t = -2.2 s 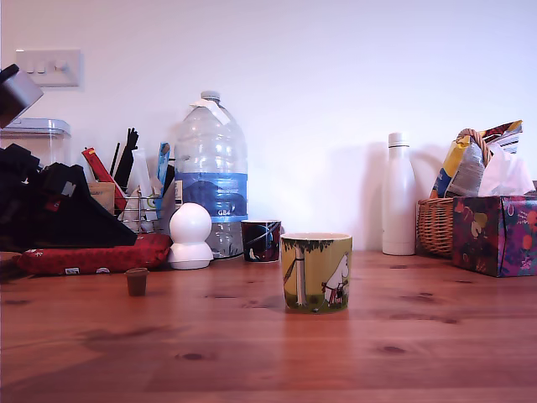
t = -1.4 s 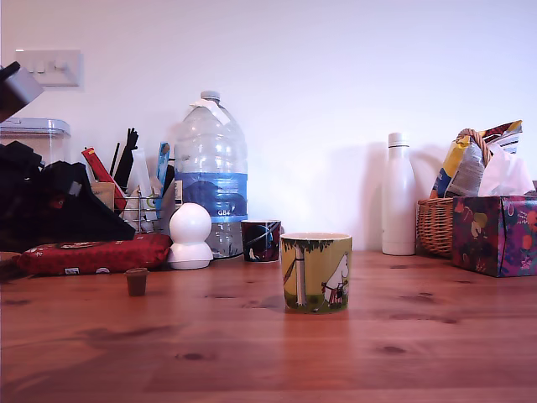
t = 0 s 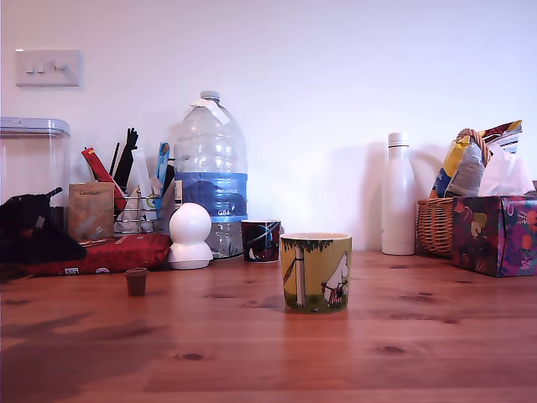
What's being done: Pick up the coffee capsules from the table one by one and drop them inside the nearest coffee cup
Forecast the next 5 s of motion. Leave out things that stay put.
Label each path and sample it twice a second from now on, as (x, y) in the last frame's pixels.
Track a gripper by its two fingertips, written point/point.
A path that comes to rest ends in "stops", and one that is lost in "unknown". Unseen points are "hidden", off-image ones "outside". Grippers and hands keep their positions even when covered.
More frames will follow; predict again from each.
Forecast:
brown coffee capsule: (137, 282) (137, 282) (137, 282) (137, 282) (137, 282) (137, 282) (141, 269) (155, 204) (185, 164) (216, 135) (249, 126)
gripper: (49, 255)/(86, 252) (65, 263)/(100, 262) (107, 272)/(138, 272) (123, 280)/(154, 281) (127, 288)/(153, 290) (135, 289)/(144, 290) (141, 287)/(149, 287) (154, 206)/(162, 205) (183, 168)/(191, 165) (204, 157)/(212, 153) (249, 115)/(257, 110)

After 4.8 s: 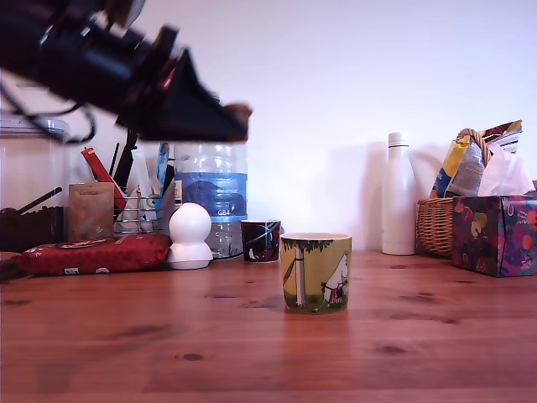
brown coffee capsule: (237, 122) (279, 137) (308, 163) (315, 206) (310, 217) hidden hidden hidden hidden hidden hidden
gripper: (233, 138)/(241, 133) (280, 154)/(289, 150) (310, 178)/(319, 175) (305, 226)/(314, 225) (304, 227)/(314, 226) (300, 224)/(321, 222) (301, 224)/(332, 220) (319, 209)/(329, 207) (253, 159)/(253, 159) (124, 167)/(125, 167) (2, 179)/(2, 179)

